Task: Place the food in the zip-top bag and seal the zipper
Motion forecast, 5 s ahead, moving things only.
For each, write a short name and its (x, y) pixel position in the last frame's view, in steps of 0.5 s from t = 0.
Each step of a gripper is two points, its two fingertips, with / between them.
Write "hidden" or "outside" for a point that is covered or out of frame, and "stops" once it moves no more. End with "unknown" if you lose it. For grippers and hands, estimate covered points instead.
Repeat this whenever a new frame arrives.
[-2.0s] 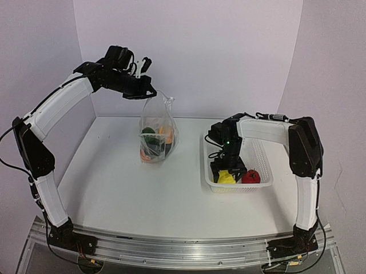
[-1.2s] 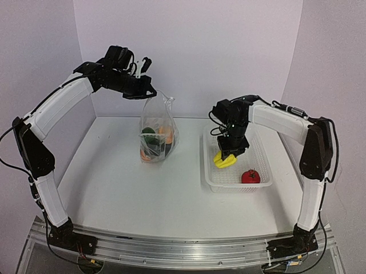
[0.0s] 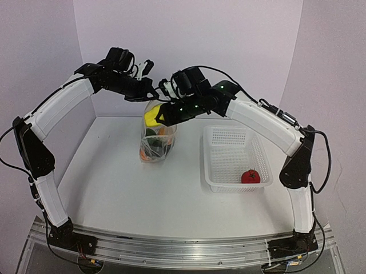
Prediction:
yellow bell pepper: (155, 116) (155, 119) (156, 123) (156, 124) (157, 126) (157, 126) (157, 126) (157, 127) (159, 127) (161, 128) (163, 127)
red tomato: (250, 178) (250, 178) (250, 178) (250, 178) (250, 178) (247, 177) (239, 167) (187, 105) (156, 120) (155, 135) (153, 137)
robot's right gripper: (159, 119)/(167, 117) (155, 121)/(170, 112) (158, 100)/(179, 98) (231, 148)/(256, 151) (241, 173)/(264, 170) (235, 180)/(257, 179) (238, 177)/(253, 175) (171, 96)/(186, 102) (148, 117)/(162, 122) (149, 123)/(170, 125) (139, 113)/(162, 112)

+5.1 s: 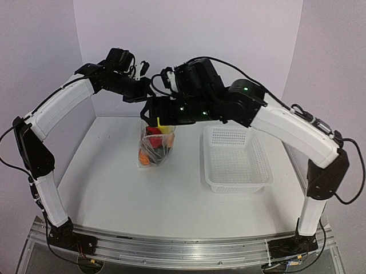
yellow bell pepper: (163, 127) (161, 129) (160, 129) (160, 130) (163, 134) (157, 157) (148, 180) (148, 183) (148, 184) (144, 174) (138, 155)
red tomato: (153, 137) (153, 136) (153, 135) (154, 135) (157, 140) (161, 160) (166, 180) (168, 182) (169, 182) (165, 175) (157, 162)
clear zip-top bag with food: (157, 134) (155, 135) (155, 136) (156, 136) (158, 141) (161, 160) (163, 179) (162, 179) (162, 179) (159, 168) (154, 148)
robot's left gripper: (154, 98)/(154, 98) (155, 98)/(155, 98) (156, 98)/(156, 98) (157, 99)/(157, 99) (157, 106)/(158, 105) (126, 87)/(135, 88) (130, 114)/(125, 131) (129, 134)/(121, 150) (131, 149)/(126, 156) (132, 141)/(132, 141) (141, 122)/(141, 122)
robot's right gripper: (144, 114)/(168, 114) (145, 136)/(173, 142) (143, 135)/(167, 142) (147, 125)/(168, 132) (158, 135)/(158, 135) (171, 154)/(171, 154) (173, 158)/(173, 158) (174, 158)/(174, 158) (174, 159)/(174, 158) (177, 157)/(176, 152) (162, 127)/(171, 102)

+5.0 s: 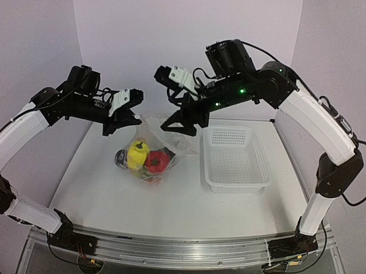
yellow bell pepper: (138, 155) (144, 174) (136, 174) (135, 174) (138, 171) (137, 171) (138, 169) (136, 169) (135, 171) (135, 170) (134, 175)
red tomato: (157, 162) (166, 171) (158, 179) (157, 179) (160, 177) (160, 178) (160, 176) (158, 173) (157, 176) (158, 175) (157, 180)
clear zip-top bag with food: (154, 148) (155, 167) (152, 169) (148, 173) (151, 171) (150, 171) (151, 167) (149, 163) (148, 166) (149, 166) (148, 171)
robot's left gripper: (141, 122)/(141, 122) (138, 134)/(138, 134) (133, 140)/(133, 140) (136, 139)/(136, 139) (134, 127)/(134, 145) (143, 134)/(143, 134) (143, 136)/(143, 136) (141, 137)/(141, 137) stops
robot's right gripper: (162, 127)/(171, 102) (136, 139)/(148, 117) (132, 143)/(135, 131) (138, 145)/(139, 145) (145, 147)/(146, 147) (142, 143)/(143, 142) (144, 147)/(148, 133) (141, 118)/(147, 106) (138, 136)/(142, 124) (136, 134)/(138, 128) (137, 134)/(139, 130)

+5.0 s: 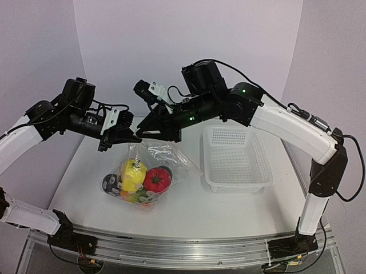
yellow bell pepper: (134, 175) (133, 175) (136, 177) (139, 176) (131, 161) (127, 149) (131, 149) (130, 163) (128, 181) (149, 167) (153, 162)
red tomato: (157, 180) (155, 183) (158, 182) (163, 178) (155, 162) (151, 151) (155, 150) (154, 162) (153, 176) (168, 157) (169, 154)
clear zip-top bag with food: (148, 171) (147, 171) (149, 171) (152, 169) (145, 153) (143, 142) (148, 140) (150, 153) (147, 175) (156, 173) (159, 171)
robot's left gripper: (141, 139)/(141, 139) (141, 137)/(140, 145) (145, 140)/(145, 140) (145, 134)/(145, 134) (133, 114)/(133, 114) (128, 101)/(128, 101) (130, 104)/(130, 104) (119, 115)/(119, 115) (128, 139)/(128, 139) (136, 139)/(136, 139) (133, 137)/(143, 132)
robot's right gripper: (137, 134)/(139, 130) (140, 135)/(140, 134) (140, 137)/(140, 136) (146, 133)/(147, 132) (177, 133)/(177, 132) (198, 140)/(199, 139) (201, 134)/(201, 134) (193, 143)/(193, 143) (197, 145)/(198, 144) (189, 142)/(190, 141) (186, 134)/(197, 129)

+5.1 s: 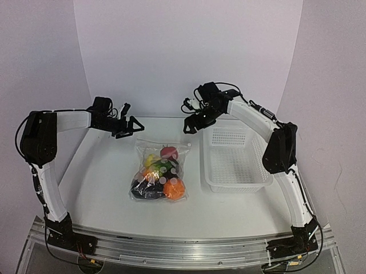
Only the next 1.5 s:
robot's left gripper: (131, 133)/(142, 128) (98, 112)/(114, 114) (83, 161)/(101, 159) (80, 160)/(97, 158)
robot's right gripper: (185, 132)/(199, 125) (240, 118)/(260, 114) (282, 178)/(302, 180) (276, 180)/(295, 182)

